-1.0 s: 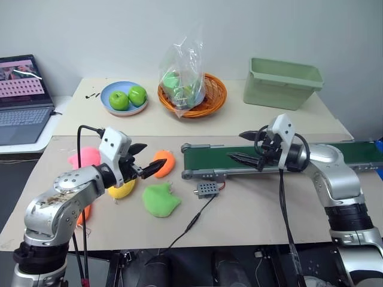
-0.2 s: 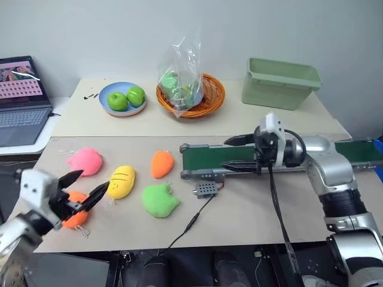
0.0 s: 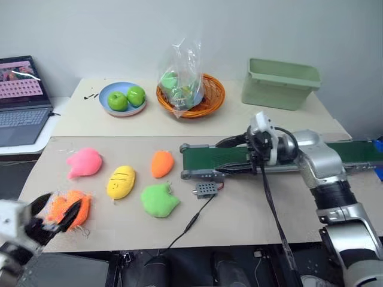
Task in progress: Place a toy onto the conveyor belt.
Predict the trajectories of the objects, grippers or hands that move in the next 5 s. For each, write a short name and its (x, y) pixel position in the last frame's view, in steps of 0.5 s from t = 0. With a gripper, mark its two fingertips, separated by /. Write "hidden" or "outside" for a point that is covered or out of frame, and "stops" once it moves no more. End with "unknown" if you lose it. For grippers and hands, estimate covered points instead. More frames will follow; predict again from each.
orange fish plush toy: (72, 208) (72, 208) (77, 206) (88, 162) (135, 125) (179, 139) (203, 146) (212, 149) (241, 147) (271, 146) (304, 145)
left gripper: (53, 193)/(82, 199) (42, 207)/(74, 207) (58, 204)/(83, 202) (70, 158)/(90, 158) (120, 117)/(135, 122) (169, 128)/(181, 135) (197, 135)/(208, 145) (197, 133)/(211, 149) (189, 127)/(204, 143) (157, 133)/(175, 150) (134, 126)/(156, 141)
right gripper: (215, 146)/(214, 169) (209, 145)/(211, 167) (217, 140)/(217, 164) (221, 139)/(221, 163) (229, 136)/(225, 160) (237, 137)/(230, 161) (242, 137)/(233, 161) (243, 133)/(233, 158) (243, 132)/(233, 156) (241, 127)/(232, 150) (233, 125)/(226, 148)

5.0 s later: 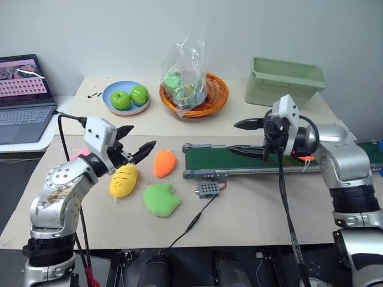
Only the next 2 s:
orange fish plush toy: (304, 145) hidden (363, 143) hidden hidden
left gripper: (134, 126)/(156, 141) (162, 136)/(178, 155) (166, 136)/(182, 155) (160, 136)/(176, 155) (158, 136)/(174, 155)
right gripper: (233, 125)/(226, 148) (236, 124)/(228, 148) (239, 122)/(231, 146) (241, 128)/(233, 152) (242, 135)/(234, 157)

